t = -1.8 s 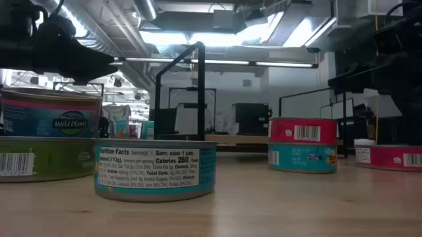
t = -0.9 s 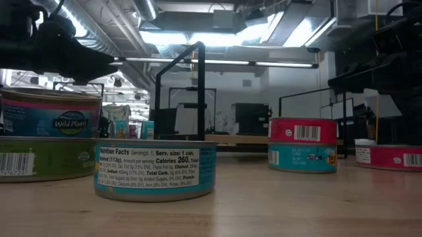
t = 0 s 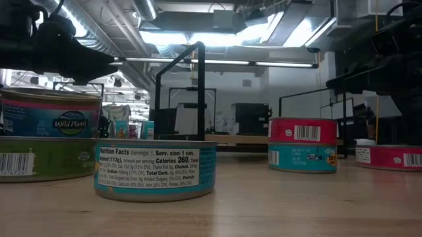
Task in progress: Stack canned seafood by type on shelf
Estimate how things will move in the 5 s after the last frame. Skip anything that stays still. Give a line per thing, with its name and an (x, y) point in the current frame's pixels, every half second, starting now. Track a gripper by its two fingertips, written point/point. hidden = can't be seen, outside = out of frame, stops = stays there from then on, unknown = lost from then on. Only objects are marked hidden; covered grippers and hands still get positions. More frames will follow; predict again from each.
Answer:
robot's left gripper: (118, 68)/(113, 59) (118, 68)/(113, 59) (118, 69)/(113, 59) (117, 69)/(113, 58) (118, 55)/(113, 40) stops
robot's right gripper: (342, 88)/(327, 88) (343, 79)/(328, 88) (338, 80)/(325, 89) (352, 50)/(332, 65) (351, 35)/(329, 47) (357, 53)/(323, 52) (350, 107)/(314, 90) (352, 135)/(315, 116) (345, 137)/(324, 125) (336, 131)/(332, 129) (332, 128)/(332, 128)

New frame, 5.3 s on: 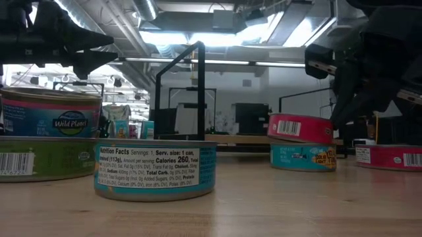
pink seafood can: (300, 129) (289, 124) (272, 112) (262, 117) (264, 122) (273, 127) (279, 130) (282, 131) stops
robot's left gripper: (118, 54)/(113, 40) (118, 54)/(113, 40) (118, 55)/(113, 40) (118, 55)/(113, 40) (118, 55)/(113, 40) (118, 55)/(113, 40) (118, 55)/(113, 41) (118, 55)/(113, 41) (118, 55)/(113, 41) (118, 56)/(113, 42) (118, 63)/(114, 49)
robot's right gripper: (331, 127)/(331, 127) (317, 120)/(317, 120) (293, 109)/(293, 109) (275, 112)/(275, 112) (271, 117)/(271, 117) (279, 124)/(279, 124) (282, 126)/(282, 126) (283, 127)/(283, 124) (279, 122)/(278, 117) (259, 91)/(258, 87) (292, 73)/(281, 72)

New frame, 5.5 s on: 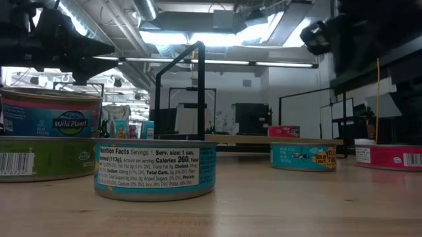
pink seafood can: (392, 157) (392, 157) (392, 157) (389, 157) (384, 157) (379, 156) (371, 156) (366, 155) (367, 154) (369, 154) (364, 145)
robot's right gripper: (361, 70)/(340, 74) (386, 107)/(377, 110) (394, 131)/(387, 133) (387, 137)/(380, 139) (386, 146)/(379, 146) (378, 160)/(373, 157) (375, 157)/(374, 157) (375, 157)/(375, 157) (377, 147)/(377, 147) (376, 147)/(376, 147) (371, 134)/(371, 134)

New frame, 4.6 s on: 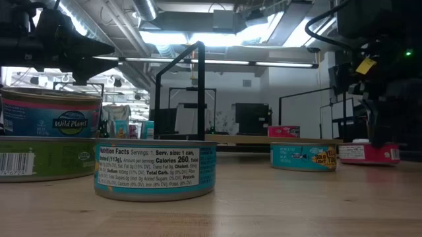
pink seafood can: (369, 153) (362, 140) (351, 118) (330, 105) (306, 102) (292, 106) (284, 111) (283, 117) stops
robot's right gripper: (376, 146)/(376, 146) (370, 131)/(370, 131) (362, 106)/(362, 106) (334, 89)/(334, 89) (311, 93)/(311, 93) (292, 97)/(292, 97) (287, 103)/(287, 103) (286, 112)/(286, 112) (287, 114)/(287, 114) (288, 115)/(286, 112) (296, 109)/(293, 105)

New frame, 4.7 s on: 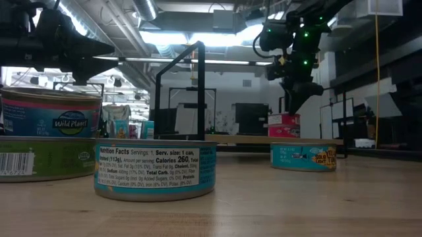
teal and yellow tuna can: (303, 157) (303, 157) (303, 157) (303, 157) (303, 157) (303, 157) (305, 157) (306, 157) (307, 156) (309, 152) (310, 145)
robot's right gripper: (290, 114)/(287, 110) (295, 101)/(292, 98) (303, 79)/(295, 82) (351, 78)/(332, 84) (358, 126)/(334, 124) (349, 156)/(327, 150) (338, 153)/(333, 151) (336, 153)/(336, 152) (334, 148)/(334, 148) (336, 148)/(336, 148) (333, 134)/(333, 134)

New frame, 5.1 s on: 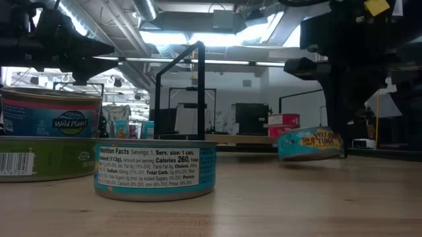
teal and yellow tuna can: (310, 144) (315, 140) (303, 100) (276, 101) (259, 105) (257, 115) (255, 124) (255, 126) (255, 128) stops
robot's left gripper: (118, 63)/(114, 49) (118, 63)/(114, 49) (118, 63)/(114, 50) (118, 63)/(114, 50) (118, 63)/(114, 50) (118, 63)/(114, 50) (118, 64)/(114, 51) (118, 64)/(114, 51) (118, 64)/(114, 51) (118, 59)/(115, 43) (125, 37)/(124, 26)
robot's right gripper: (333, 132)/(333, 132) (337, 124)/(337, 124) (323, 85)/(323, 85) (289, 90)/(289, 90) (268, 96)/(268, 96) (260, 106)/(260, 106) (263, 117)/(263, 117) (264, 120)/(264, 120) (264, 120)/(262, 119) (265, 120)/(261, 118) (261, 110)/(258, 108)

